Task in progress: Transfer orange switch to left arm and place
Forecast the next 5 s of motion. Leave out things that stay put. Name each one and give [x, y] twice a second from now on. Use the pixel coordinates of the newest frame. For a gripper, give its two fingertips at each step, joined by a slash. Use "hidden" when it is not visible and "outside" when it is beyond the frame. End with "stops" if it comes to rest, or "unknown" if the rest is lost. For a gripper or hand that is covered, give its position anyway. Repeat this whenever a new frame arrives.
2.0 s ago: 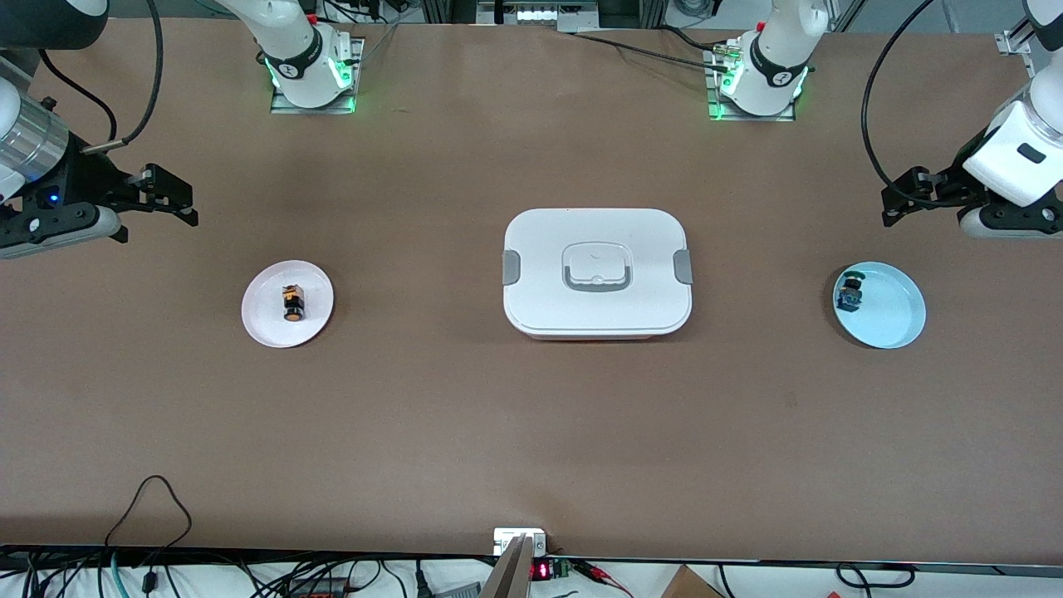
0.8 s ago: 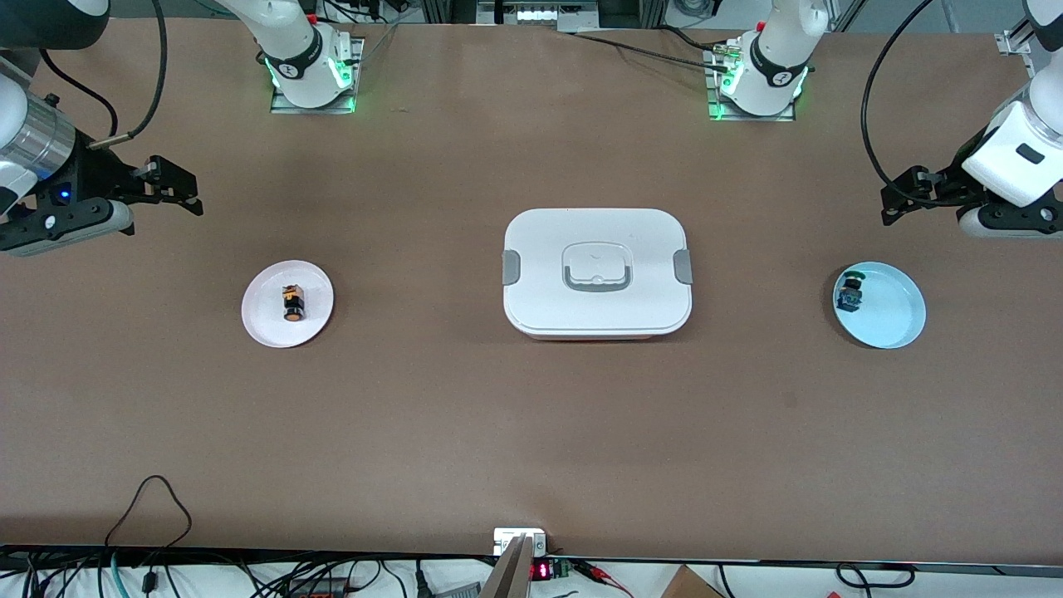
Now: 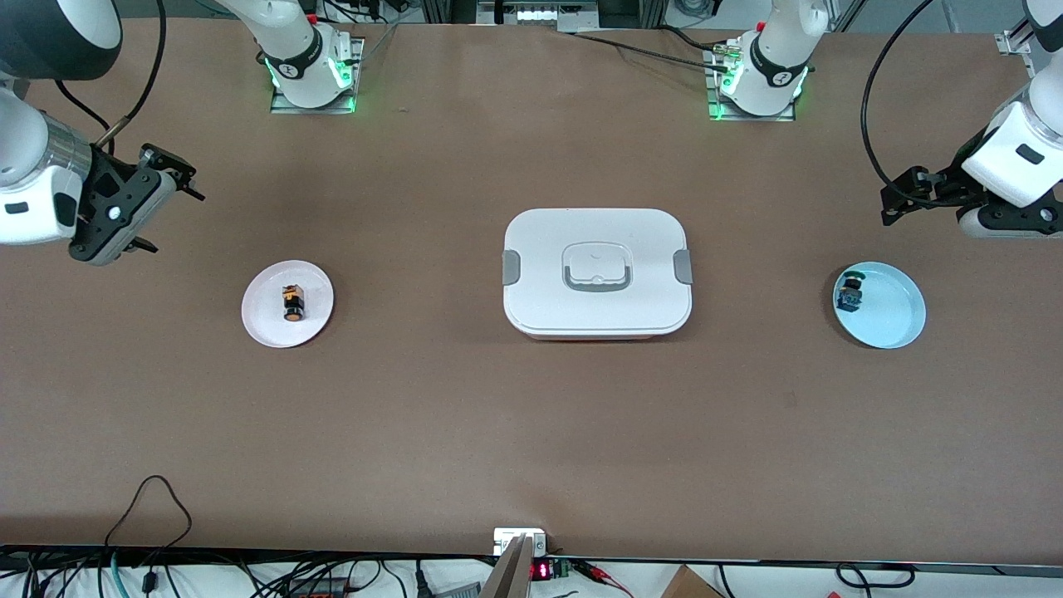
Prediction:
robot's right gripper: [154, 246]/[197, 198] [171, 267]/[190, 211] [208, 303]/[206, 250] [252, 315]/[246, 270] [277, 315]/[272, 275] [289, 321]/[284, 282] [291, 324]/[287, 285] [292, 325]/[288, 287] [294, 325]/[290, 290] [294, 324]/[291, 296] [299, 316]/[295, 286]

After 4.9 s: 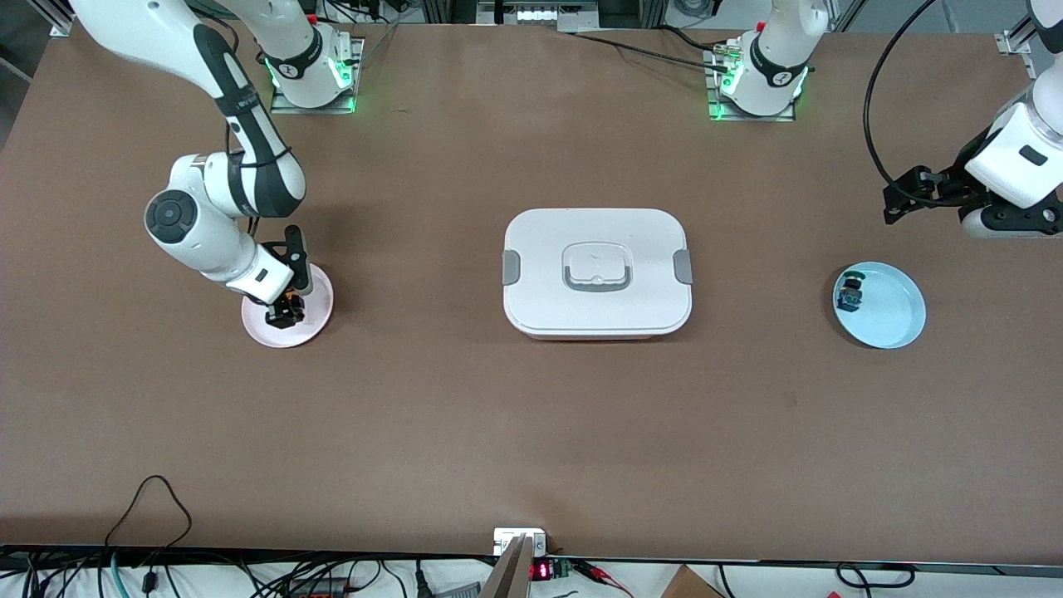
orange and black switch: [294, 302] [354, 284] [414, 266] [473, 248] [533, 224] [589, 204] [617, 204] [623, 206] stops
robot's left gripper: [888, 219]/[956, 219] [888, 219]/[957, 219] [885, 218]/[953, 219] [854, 205]/[915, 208] [796, 190]/[832, 200] [767, 216]/[763, 234] [724, 212]/[696, 236] [666, 207]/[644, 220] [649, 205]/[632, 206] [625, 197]/[617, 198] [621, 197]/[616, 199]
robot's right gripper: [295, 319]/[291, 289] [331, 300]/[329, 267] [401, 286]/[400, 250] [475, 268]/[477, 229] [531, 250]/[536, 207] [591, 229]/[598, 182] [619, 231]/[628, 185] stops

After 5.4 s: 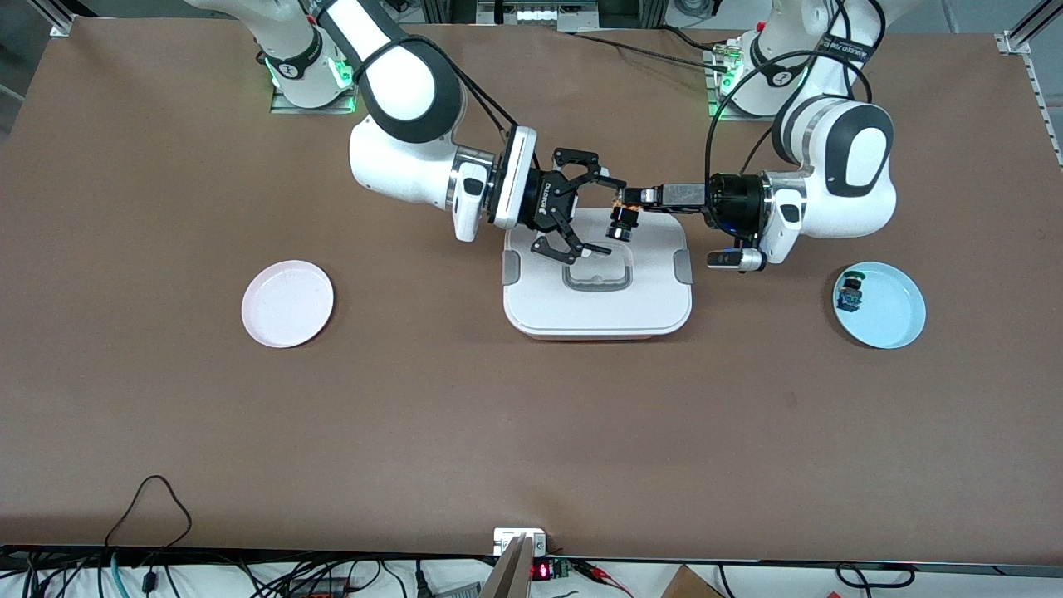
orange and black switch: [625, 218] [661, 231] [711, 244] [774, 264] [849, 283] [898, 292] [906, 301] [900, 306] [896, 310] stops
robot's left gripper: [623, 197]/[618, 200] [656, 208]/[656, 213] [707, 222]/[715, 230] [769, 244]/[782, 253] [851, 260]/[864, 272] [910, 277]/[917, 293] [919, 291]/[923, 306] [909, 296]/[912, 311] [905, 300]/[908, 315] [902, 302]/[905, 319] [907, 279]/[914, 322]
robot's right gripper: [610, 249]/[624, 188] [583, 270]/[596, 205] [496, 274]/[495, 207] [377, 243]/[366, 175] [262, 226]/[260, 162] [157, 205]/[182, 147] [118, 193]/[167, 148] [105, 200]/[171, 177] [87, 219]/[157, 208] [111, 214]/[176, 203] [107, 206]/[173, 197]

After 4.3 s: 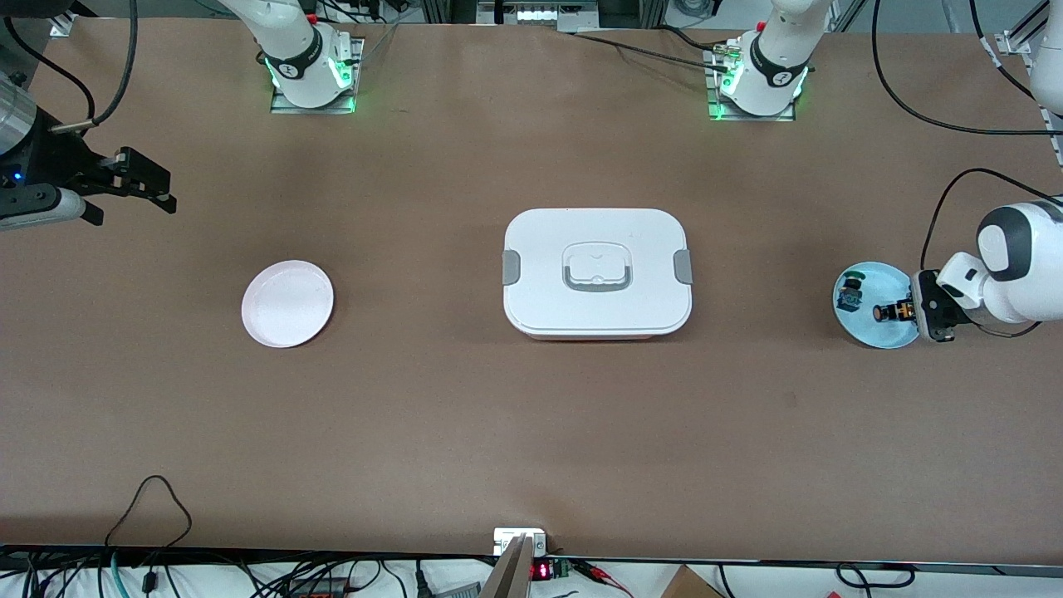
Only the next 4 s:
robot's left gripper: [902, 303]/[904, 318] [903, 289]/[909, 323] [926, 260]/[936, 305] [920, 245]/[947, 285] [828, 252]/[871, 277] [794, 261]/[847, 273] [874, 275]/[940, 277] [907, 216]/[977, 214] [890, 214]/[958, 215]

